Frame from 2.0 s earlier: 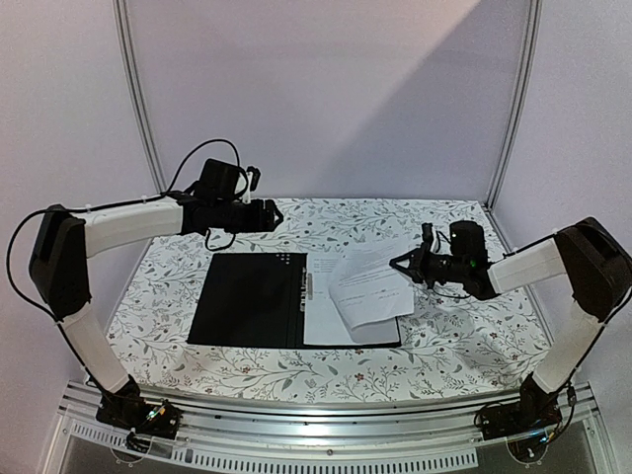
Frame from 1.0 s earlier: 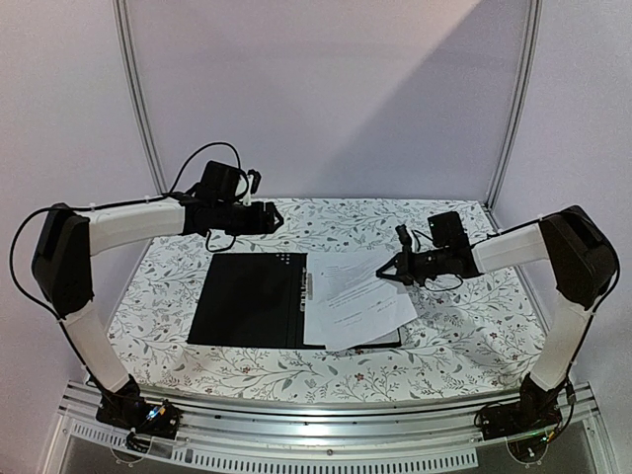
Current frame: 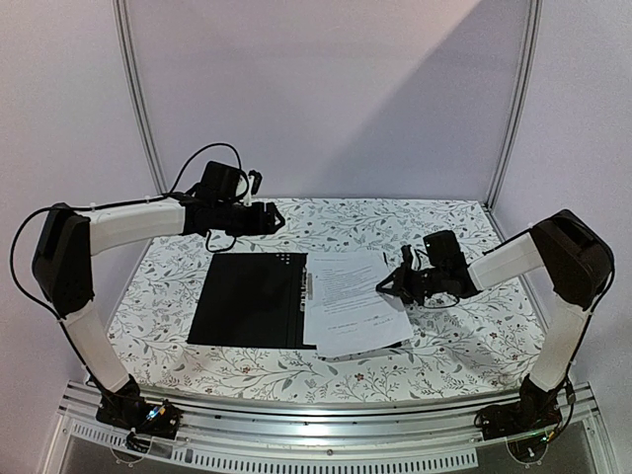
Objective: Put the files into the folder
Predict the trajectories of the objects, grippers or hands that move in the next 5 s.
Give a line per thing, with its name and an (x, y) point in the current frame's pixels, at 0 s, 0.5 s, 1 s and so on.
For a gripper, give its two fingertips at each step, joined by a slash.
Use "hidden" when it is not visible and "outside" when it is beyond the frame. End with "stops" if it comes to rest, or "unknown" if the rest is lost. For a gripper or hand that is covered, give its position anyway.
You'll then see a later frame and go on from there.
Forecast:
printed white paper sheet: (357, 303) (359, 305) (355, 296) (352, 295) (350, 296) (350, 296) (350, 296) (347, 297) stops
robot's left gripper: (260, 226)/(284, 222) (260, 226)/(284, 223) (260, 226)/(284, 223) (260, 227)/(284, 224) (259, 227)/(283, 224) (250, 236)/(275, 234) (257, 246)/(281, 244) (258, 245)/(282, 243) (260, 246)/(284, 243) (274, 261)/(295, 259) (280, 266)/(301, 263)
robot's right gripper: (377, 288)/(381, 292) (384, 296)/(384, 296) (379, 285)/(379, 285) (375, 285)/(375, 285) (369, 283)/(382, 294) (375, 285)/(396, 296) (370, 283)/(393, 293) (362, 283)/(385, 291) (362, 283)/(387, 290) (363, 283)/(392, 288) (352, 282)/(381, 285)

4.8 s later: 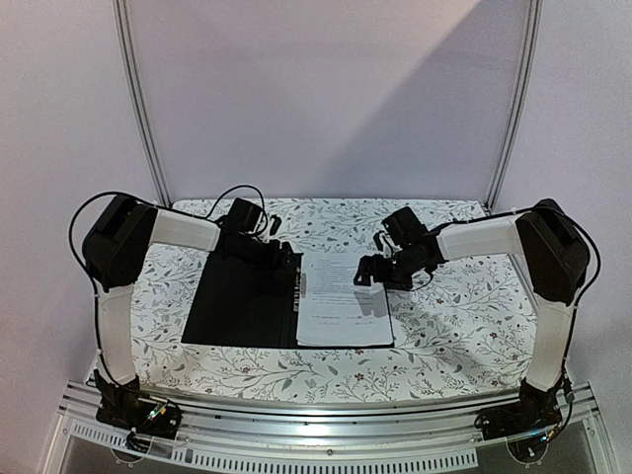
printed white paper sheet: (344, 297) (344, 297) (344, 297) (345, 298) (348, 298) (348, 298) (348, 298) (348, 298) (362, 294) (370, 292) (375, 291)
blue folder with black interior: (290, 300) (290, 300) (290, 300) (292, 300) (294, 300) (294, 300) (294, 300) (294, 300) (309, 301) (317, 302) (323, 302)
robot's left gripper: (277, 266)/(298, 264) (283, 267)/(303, 264) (292, 270)/(309, 266) (301, 268)/(315, 262) (306, 275)/(314, 270) (295, 248)/(311, 245) (199, 284)/(228, 283) (190, 303)/(218, 301) (206, 317)/(230, 313) (217, 289)/(244, 290) (286, 255)/(305, 254)
robot's right gripper: (355, 282)/(383, 286) (356, 286)/(386, 288) (363, 286)/(393, 288) (364, 289)/(394, 291) (365, 288)/(395, 290) (364, 287)/(393, 289) (374, 281)/(406, 281) (380, 275)/(413, 275) (369, 261)/(396, 262) (346, 253)/(368, 256) (335, 267)/(348, 272)

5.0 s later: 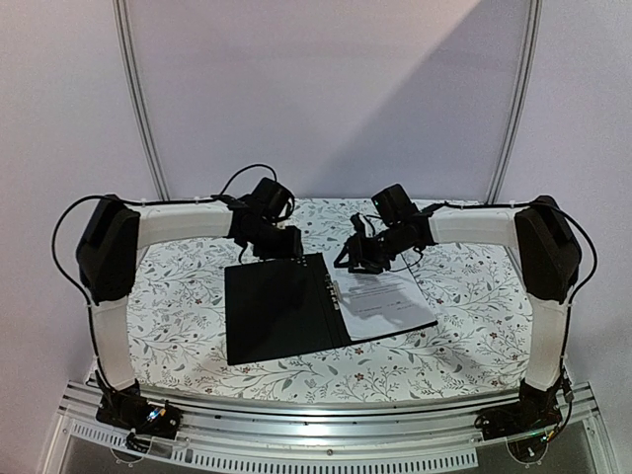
robot's left gripper: (282, 254)/(302, 252) (311, 270)/(323, 268) (323, 273)/(331, 271) (325, 274)/(330, 273) (326, 277)/(331, 275) stops
robot's right gripper: (335, 265)/(348, 270) (332, 276)/(342, 281) (330, 274)/(340, 280) (329, 275)/(338, 280) (328, 273)/(337, 279) (328, 278)/(335, 283) (328, 282)/(334, 287) (326, 284)/(332, 290) (325, 285)/(331, 291) (329, 293)/(331, 295) (337, 303)/(338, 304)

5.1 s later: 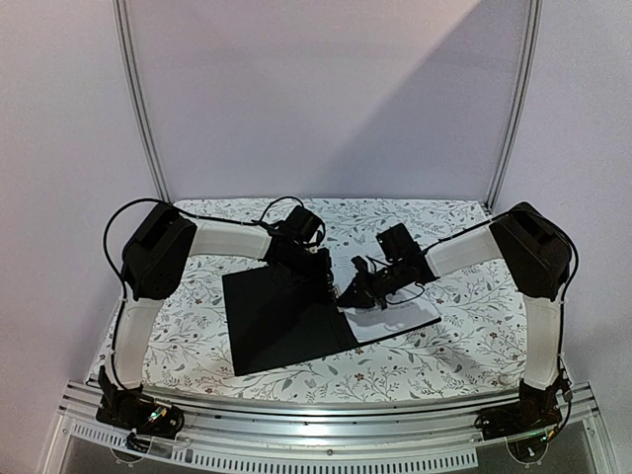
robot's left gripper: (328, 280)/(333, 279) (329, 280)/(332, 279) (329, 280)/(333, 279) (330, 279)/(333, 278) (330, 279)/(336, 277) (309, 222)/(325, 220) (203, 262)/(222, 258) (175, 265)/(206, 258) (189, 285)/(218, 278) (194, 297)/(222, 289) (199, 307)/(227, 298)
robot's right gripper: (338, 304)/(339, 305) (344, 309)/(344, 309) (341, 309)/(342, 310) (337, 311)/(340, 312) (332, 313)/(338, 318) (342, 300)/(353, 307) (353, 279)/(365, 280) (322, 274)/(334, 272) (328, 296)/(336, 293) (328, 295)/(335, 292) (333, 293)/(334, 292)

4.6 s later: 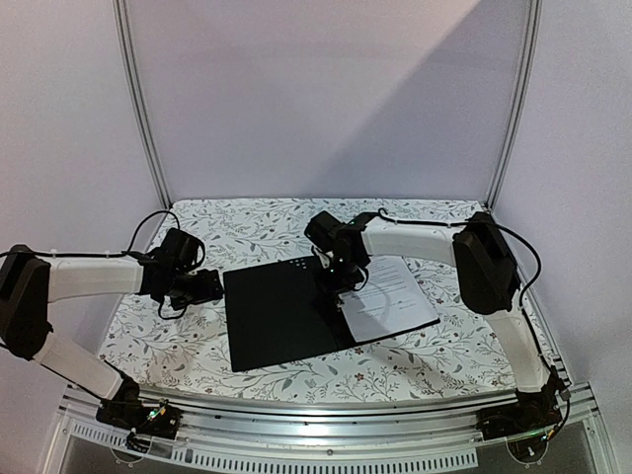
printed white paper sheet: (378, 291) (377, 286) (388, 290) (388, 286) (389, 281) (394, 286) (397, 288) (397, 288) (400, 296) (414, 294) (420, 294)
blue folder with black interior: (323, 304) (324, 305) (333, 303) (333, 299) (334, 294) (338, 301) (340, 302) (339, 301) (345, 307) (370, 292) (397, 287)
robot's left gripper: (195, 300)/(223, 291) (201, 310)/(230, 300) (211, 317)/(238, 305) (224, 315)/(251, 303) (237, 311)/(262, 298) (236, 310)/(264, 297) (237, 311)/(265, 297) (250, 311)/(272, 298) (251, 310)/(271, 297) (279, 274)/(296, 262) (380, 222)/(401, 213)
robot's right gripper: (329, 294)/(335, 292) (333, 292)/(334, 292) (342, 291)/(343, 291) (340, 284)/(341, 284) (340, 276)/(341, 276) (346, 280)/(347, 280) (352, 281)/(353, 281) (351, 279)/(352, 280) (345, 290)/(357, 291) (390, 249)/(409, 255) (451, 235)/(472, 244)

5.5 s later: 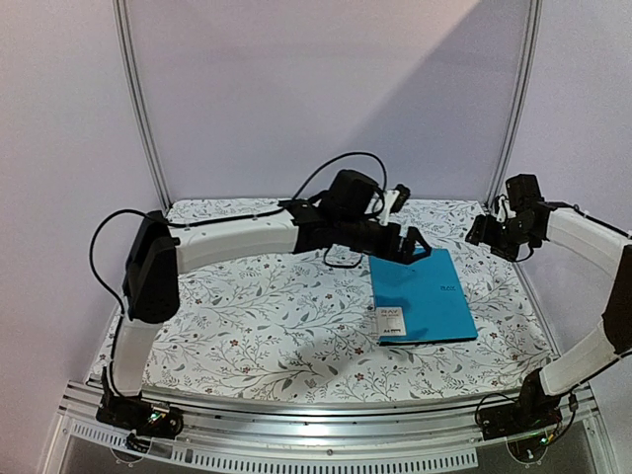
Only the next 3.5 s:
blue folder with black interior: (421, 295) (419, 295) (411, 295) (397, 296) (397, 296) (385, 296) (359, 295) (359, 295)
robot's left gripper: (397, 246)/(428, 250) (318, 262)/(352, 265) (313, 271)/(346, 270) (312, 272)/(345, 269) (312, 274)/(345, 271) (309, 275)/(342, 273) (307, 273)/(340, 271) (285, 242)/(321, 246)
robot's right gripper: (466, 238)/(490, 250) (441, 279)/(467, 286) (408, 281)/(434, 286) (382, 275)/(411, 280) (420, 292)/(451, 291) (401, 296)/(430, 299) (385, 296)/(414, 297) (411, 251)/(446, 249)

